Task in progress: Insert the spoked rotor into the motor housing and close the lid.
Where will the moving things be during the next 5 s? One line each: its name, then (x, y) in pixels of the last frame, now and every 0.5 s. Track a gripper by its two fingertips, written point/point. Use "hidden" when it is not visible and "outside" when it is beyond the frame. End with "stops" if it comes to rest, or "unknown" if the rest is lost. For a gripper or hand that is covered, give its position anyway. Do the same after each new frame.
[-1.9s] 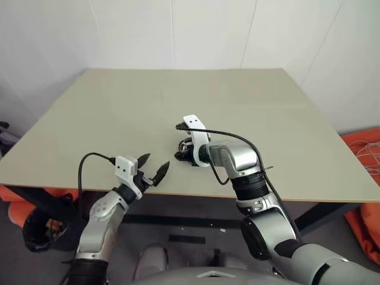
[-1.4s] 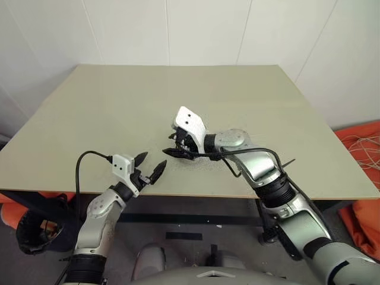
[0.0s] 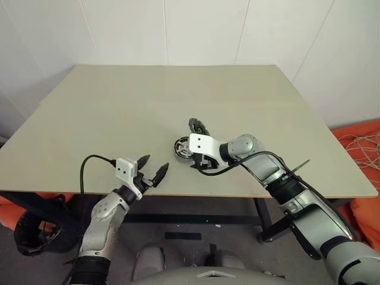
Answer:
grey motor housing with hinged lid: (190, 141) (190, 142) (194, 143) (195, 144) (193, 149) (199, 158) (206, 162) (207, 161) (202, 163) (200, 165) (200, 166)
spoked rotor: (186, 148) (187, 147) (191, 148) (191, 149) (190, 153) (193, 162) (198, 166) (198, 166) (198, 166) (199, 167) hidden
right gripper: (190, 166)/(194, 153) (189, 161)/(192, 151) (187, 157)/(190, 150) (181, 160)/(183, 149) (171, 143)/(173, 132) (171, 111)/(175, 107) (201, 117)/(203, 115) (232, 138)/(234, 136) (221, 154)/(223, 152) (202, 157)/(205, 155) (194, 155)/(198, 152)

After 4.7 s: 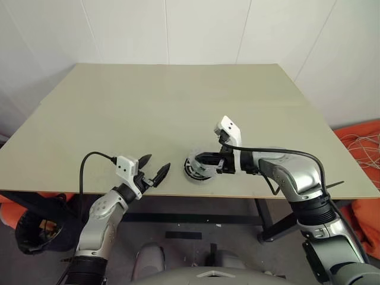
right gripper: (195, 158)/(197, 156) (194, 153)/(198, 149) (194, 155)/(204, 144) (196, 165)/(207, 149) (191, 170)/(201, 152) stops

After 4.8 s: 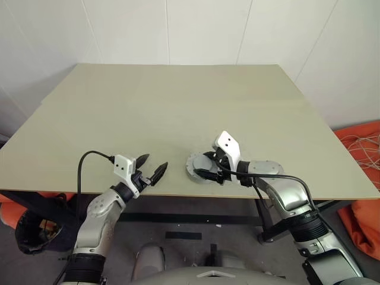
left gripper: (150, 154)/(168, 162) (153, 147)/(171, 157) (157, 141)/(174, 151) (172, 138)/(184, 144) (188, 150)/(191, 149) (194, 163)/(198, 163) (197, 164)/(200, 163) (199, 164)/(203, 163) stops
right gripper: (194, 170)/(203, 154) (193, 171)/(202, 154) (192, 171)/(201, 154) (191, 172)/(200, 154) (191, 172)/(199, 154) (191, 172)/(199, 154) (190, 173)/(199, 154) (189, 175)/(199, 154) (192, 176)/(202, 155) (205, 178)/(215, 156) (219, 166)/(230, 158)

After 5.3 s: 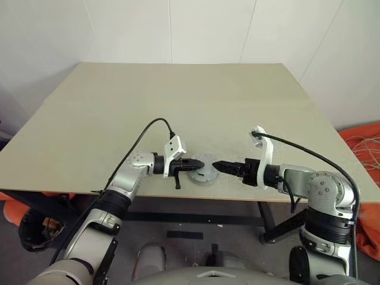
grey motor housing with hinged lid: (204, 169) (204, 169) (203, 170) (198, 170) (197, 170) (195, 167) (195, 167) (195, 169) (194, 167) (197, 149) (194, 140)
left gripper: (200, 166)/(205, 164) (200, 166)/(205, 165) (200, 167)/(204, 166) (199, 167)/(204, 167) (200, 167)/(204, 166) (199, 164)/(203, 163) (200, 164)/(204, 163) (201, 165)/(205, 163) (190, 154)/(193, 150) (175, 152)/(178, 146) (173, 157)/(175, 142)
right gripper: (212, 164)/(217, 166) (210, 163)/(215, 165) (209, 165)/(218, 173) (206, 161)/(214, 174) (201, 162)/(210, 177) (202, 162)/(209, 173) (203, 164)/(209, 173) (203, 168)/(209, 177) (202, 166)/(208, 175) (203, 150)/(208, 158) (201, 140)/(206, 149)

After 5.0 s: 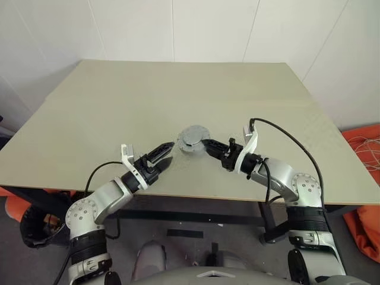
grey motor housing with hinged lid: (194, 140) (187, 138) (179, 141) (177, 142) (176, 143) (167, 141) (143, 137) (126, 140) stops
left gripper: (173, 157)/(175, 142) (182, 157)/(182, 142) (182, 158)/(181, 140) (179, 157)/(180, 139) (175, 156)/(178, 140) (166, 152)/(169, 137) (145, 146)/(145, 131) (129, 147)/(128, 133) (130, 145)/(129, 125) (128, 156)/(131, 138) (139, 140)/(148, 130)
right gripper: (201, 140)/(206, 149) (195, 138)/(200, 147) (187, 142)/(193, 151) (189, 143)/(194, 153) (193, 143)/(199, 156) (199, 142)/(205, 156) (198, 143)/(205, 156) (197, 144)/(204, 157) (195, 142)/(202, 156) (194, 143)/(201, 156) (215, 142)/(225, 148)

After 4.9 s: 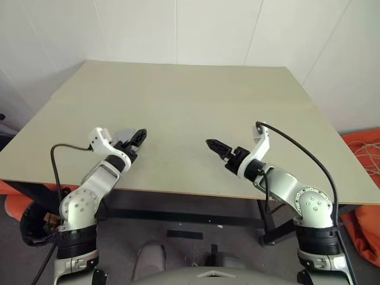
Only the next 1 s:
left gripper: (141, 142)/(145, 129) (134, 131)/(156, 134) (131, 129)/(154, 134)
right gripper: (206, 140)/(213, 148) (249, 147)/(274, 146) (248, 154)/(274, 153)

